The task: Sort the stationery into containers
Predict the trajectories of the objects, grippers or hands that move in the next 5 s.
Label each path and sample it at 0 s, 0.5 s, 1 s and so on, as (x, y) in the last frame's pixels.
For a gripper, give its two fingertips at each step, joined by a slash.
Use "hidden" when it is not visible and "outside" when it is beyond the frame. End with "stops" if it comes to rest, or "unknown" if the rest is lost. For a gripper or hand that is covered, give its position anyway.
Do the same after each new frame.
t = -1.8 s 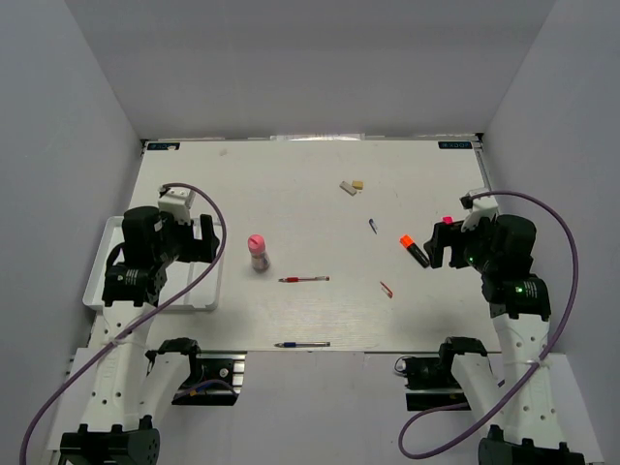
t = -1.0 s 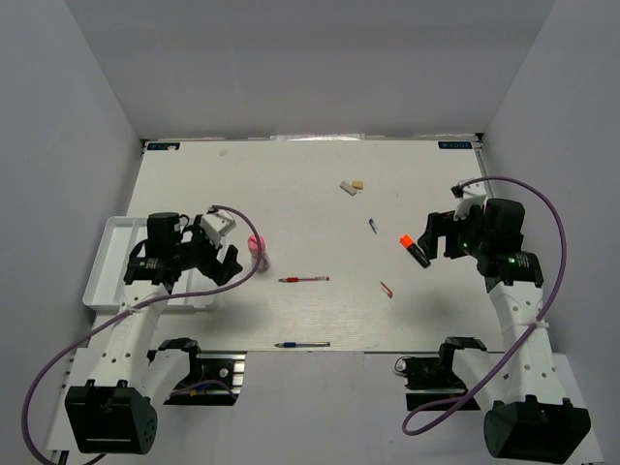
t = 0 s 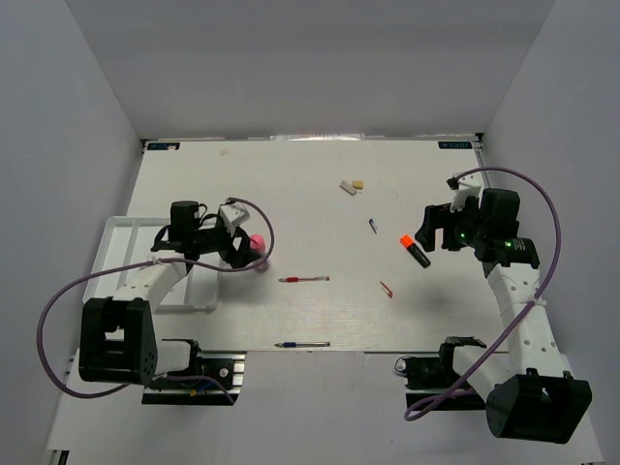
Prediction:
pink-capped clear bottle: (258, 253) (258, 253) (247, 238) (211, 222) (144, 238) (108, 246) (106, 246) hidden (108, 259) hidden (108, 259)
robot's left gripper: (247, 234)/(261, 254) (258, 236)/(268, 252) (256, 232)/(265, 240) (213, 205)/(228, 210) (131, 223)/(148, 229) (100, 239)/(117, 243) (102, 245)/(118, 249) (101, 245)/(125, 250) (125, 203)/(143, 209) (181, 201)/(196, 211) (232, 207)/(242, 221)
robot's right gripper: (417, 235)/(445, 229) (416, 232)/(444, 226) (416, 231)/(444, 225) (416, 231)/(443, 225) (414, 231)/(441, 224) (414, 231)/(441, 224) (413, 230)/(440, 223) (413, 229)/(440, 221) (410, 231)/(429, 222) (369, 244)/(377, 231) (363, 240)/(372, 229)

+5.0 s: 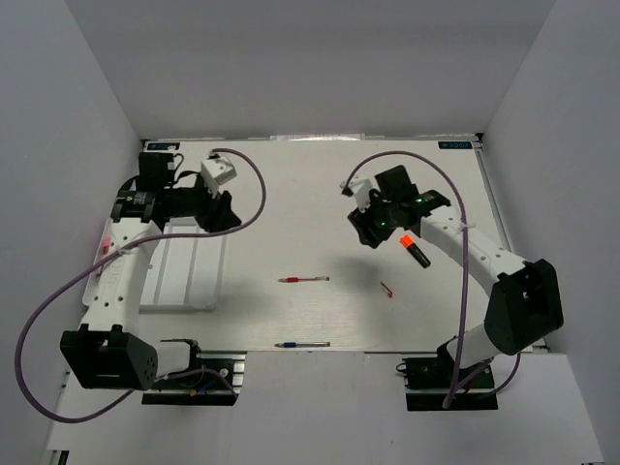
red pen cap: (387, 290) (387, 290) (387, 290) hidden hidden hidden hidden hidden hidden (353, 231) (342, 198)
robot's left gripper: (233, 207)/(242, 221) (364, 247)/(362, 258) (394, 277)/(387, 287) (389, 288)/(381, 298) (392, 288)/(383, 298) (389, 292)/(384, 299) (386, 293)/(384, 296) (372, 295)/(371, 298) (357, 266)/(357, 268) (345, 218)/(347, 220) (335, 164)/(336, 164)
robot's right gripper: (363, 240)/(372, 229) (436, 231)/(453, 228) (452, 233)/(469, 235) (453, 236)/(470, 238) (452, 239)/(469, 240) (454, 240)/(470, 241) (453, 240)/(470, 241) (449, 224)/(465, 224) (439, 218)/(450, 216) (425, 226)/(434, 222) (376, 213)/(378, 210)

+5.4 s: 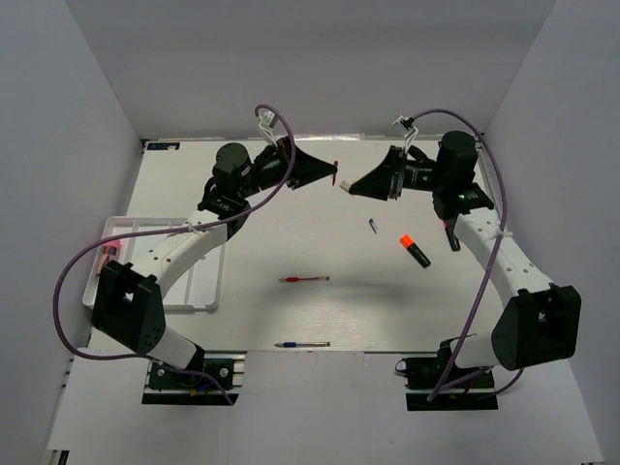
red pen cap: (335, 173) (334, 172) (334, 171) (334, 171) (335, 173) (338, 179) (339, 190) (334, 204) (326, 210) (322, 212) (322, 213)
robot's left gripper: (335, 167)/(336, 166) (334, 166)/(335, 165) (335, 165)/(335, 164) (335, 165)/(335, 164) (334, 166)/(335, 166) (331, 174)/(334, 172) (315, 182)/(322, 184) (314, 199)/(322, 204) (316, 205)/(322, 208) stops
robot's right gripper: (348, 188)/(350, 186) (332, 188)/(332, 186) (330, 188)/(332, 187) (329, 186)/(330, 185) (329, 182)/(329, 181) (330, 186)/(330, 186) (339, 198)/(339, 198) (332, 214)/(332, 214) (328, 219)/(328, 219) stops

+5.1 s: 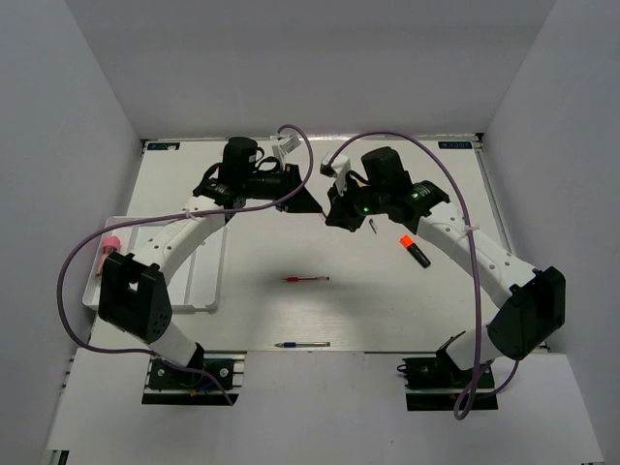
red pen cap: (322, 213) (317, 218) (301, 216) (260, 201) (239, 199) (241, 205) (242, 205) (242, 206) (252, 210) (270, 219) (274, 226)
red pen: (304, 279) (304, 279) (304, 279) (304, 279) (304, 279) (304, 279) (304, 279) (304, 270) (301, 252) stops
robot's left gripper: (319, 207)/(322, 208) (319, 211)/(320, 212) (306, 218)/(307, 218) (257, 199)/(258, 198) (234, 197)/(235, 196) (236, 203)/(237, 202) (236, 204)/(237, 203) (233, 198)/(234, 197) (246, 206)/(247, 205) (266, 217)/(267, 217) (269, 222)/(270, 222)
robot's right gripper: (326, 222)/(326, 222) (326, 223)/(326, 223) (322, 226)/(332, 212) (333, 263)/(334, 257) (314, 286)/(315, 279) (314, 281)/(315, 274) (312, 279)/(312, 277) (318, 283)/(318, 282) (305, 259)/(306, 259) stops

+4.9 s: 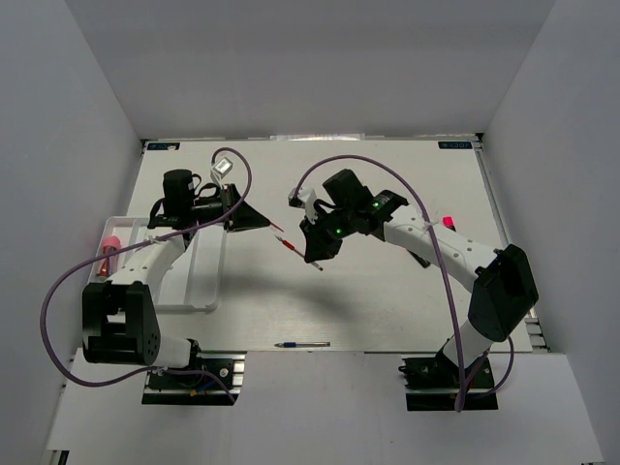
red pen cap: (274, 226) (274, 229) (274, 229) (276, 234) (279, 240) (281, 244) (285, 247) (289, 250) (293, 255) (293, 250) (291, 242)
red pen: (298, 253) (301, 253) (301, 253) (300, 253) (300, 254) (302, 258) (305, 263) (309, 266) (311, 273) (311, 267) (310, 258)
robot's left gripper: (269, 222)/(270, 221) (269, 225)/(270, 224) (269, 226)/(270, 225) (272, 228)/(273, 228) (275, 235)/(276, 235) (277, 240)/(278, 240) (283, 243)/(284, 242) (286, 246)/(287, 245) (292, 256)/(292, 255) (289, 243)/(289, 242) (287, 237)/(287, 235)
robot's right gripper: (306, 259)/(306, 258) (308, 260)/(308, 259) (308, 259)/(308, 259) (307, 260)/(308, 260) (306, 259)/(306, 259) (307, 263)/(308, 263) (311, 268)/(311, 268) (314, 272)/(314, 271) (304, 266)/(311, 255) (310, 272)/(320, 257) (313, 281)/(320, 269)

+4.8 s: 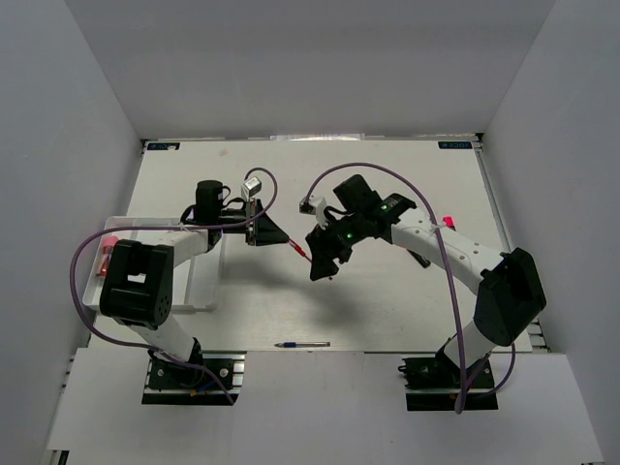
robot's right gripper: (311, 277)/(319, 263) (317, 282)/(321, 275) (321, 278)/(321, 277) (319, 281)/(320, 280) (323, 285)/(323, 284) (323, 284)/(324, 283) stops

